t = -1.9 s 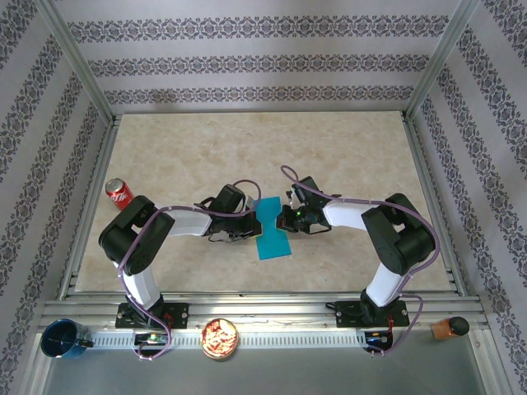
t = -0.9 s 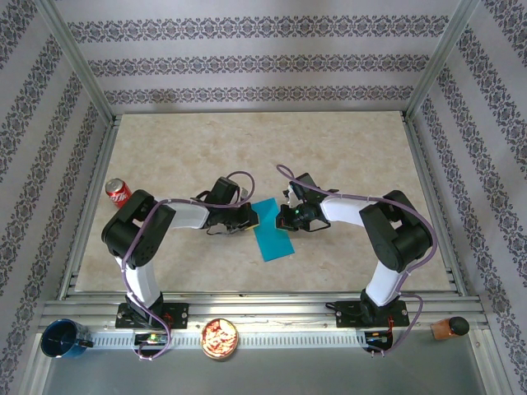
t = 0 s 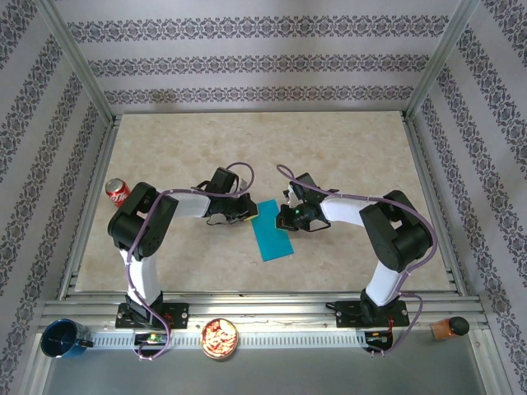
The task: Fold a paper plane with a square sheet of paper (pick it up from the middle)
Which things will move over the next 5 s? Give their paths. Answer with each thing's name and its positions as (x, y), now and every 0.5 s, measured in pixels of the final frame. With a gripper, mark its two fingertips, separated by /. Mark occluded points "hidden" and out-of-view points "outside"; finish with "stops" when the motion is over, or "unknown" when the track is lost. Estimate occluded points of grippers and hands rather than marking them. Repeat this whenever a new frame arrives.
robot's left gripper: (256, 214)/(257, 214) (252, 207)/(253, 207) (248, 205)/(249, 205) (252, 197)/(253, 197) (256, 215)/(257, 215) (250, 210)/(251, 210) (247, 205)/(248, 204) (245, 197)/(246, 196) (263, 235)/(265, 234) (260, 243)/(261, 243) (269, 256)/(271, 256)

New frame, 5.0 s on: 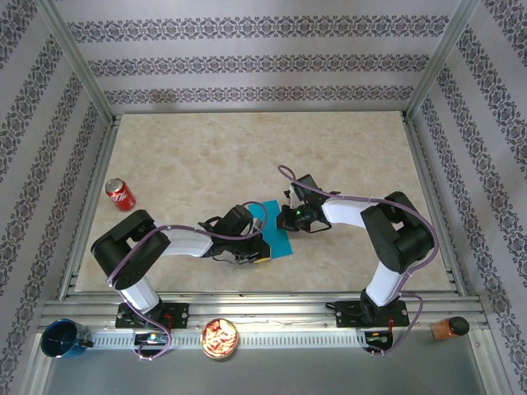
robot's left gripper: (269, 257)/(271, 257) (264, 254)/(265, 254) (256, 211)/(258, 210) (259, 212)/(261, 211) (259, 211)/(260, 210) (259, 211)/(260, 210) (259, 211)/(260, 210) (262, 210)/(264, 209) (264, 206)/(268, 205) (261, 198)/(271, 198) (270, 240)/(282, 254)
robot's right gripper: (279, 227)/(279, 227) (278, 227)/(279, 227) (285, 218)/(289, 219) (293, 234)/(297, 236) (288, 243)/(294, 246) (287, 244)/(293, 248) (282, 244)/(287, 247) (281, 235)/(286, 238) (279, 229)/(283, 232) (278, 227)/(281, 229) (276, 223)/(279, 226)

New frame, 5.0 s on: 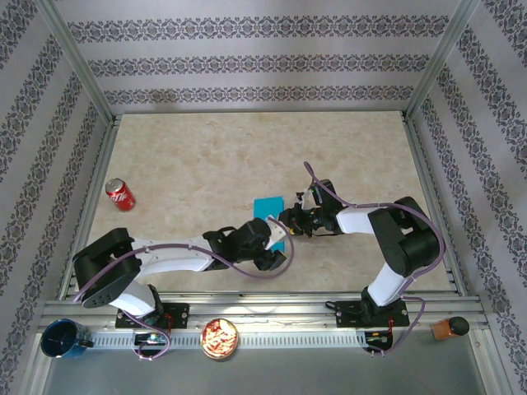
robot's left gripper: (271, 240)/(282, 255) (276, 236)/(287, 254) (273, 239)/(281, 253) (274, 241)/(279, 248) (275, 244)/(275, 244) (277, 236)/(277, 237) (279, 237)/(279, 237) (279, 239)/(279, 239) (274, 239)/(274, 239) stops
robot's right gripper: (276, 223)/(279, 226) (275, 223)/(278, 226) (276, 223)/(279, 227) (276, 223)/(279, 227) (277, 224)/(280, 227) (295, 226)/(301, 231) (297, 233)/(300, 235) (287, 249)/(287, 250) (287, 248)/(288, 249) (288, 248)/(289, 249) (284, 247)/(284, 247)

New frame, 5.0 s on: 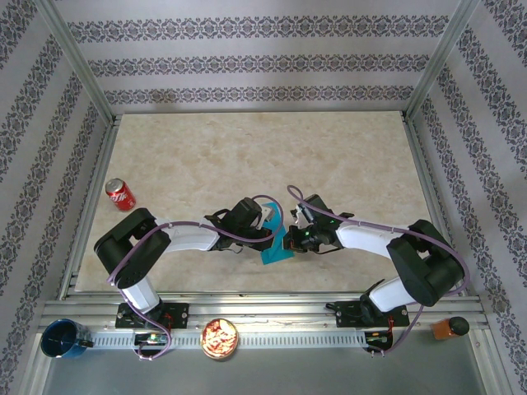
robot's left gripper: (272, 241)/(272, 241) (270, 239)/(270, 239) (264, 238)/(264, 239) stops
robot's right gripper: (284, 247)/(284, 247) (283, 248)/(284, 248) (283, 248)/(284, 248) (283, 248)/(284, 248) (283, 248)/(284, 248) (283, 248)/(284, 248) (283, 248)/(284, 248) (275, 236)/(275, 236) (270, 237)/(270, 237) stops

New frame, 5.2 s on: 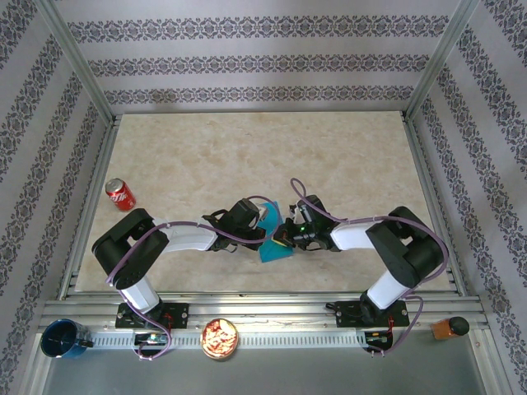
robot's left gripper: (261, 237)/(261, 237) (261, 237)/(261, 237) (261, 237)/(261, 237) (261, 237)/(261, 237) (260, 237)/(260, 237) (258, 237)/(261, 238) (267, 234)/(267, 234) (275, 249)/(275, 249) (275, 250)/(276, 250) (272, 253)/(272, 253) (268, 258)/(268, 257)
robot's right gripper: (272, 238)/(272, 238) (277, 232)/(277, 232) (278, 225)/(279, 226) (283, 226)/(284, 227) (274, 227)/(275, 228) (275, 232)/(275, 232) stops

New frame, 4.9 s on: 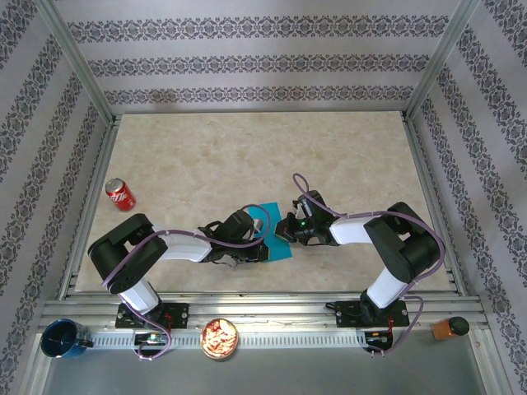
robot's left gripper: (268, 257)/(268, 257) (267, 261)/(267, 261) (271, 245)/(271, 245) (272, 247)/(272, 247) (269, 250)/(269, 250) (268, 250)/(269, 250) (268, 250)/(268, 250) (267, 251)/(267, 251) (274, 243)/(274, 243) (265, 254)/(266, 254) (259, 261)/(259, 261)

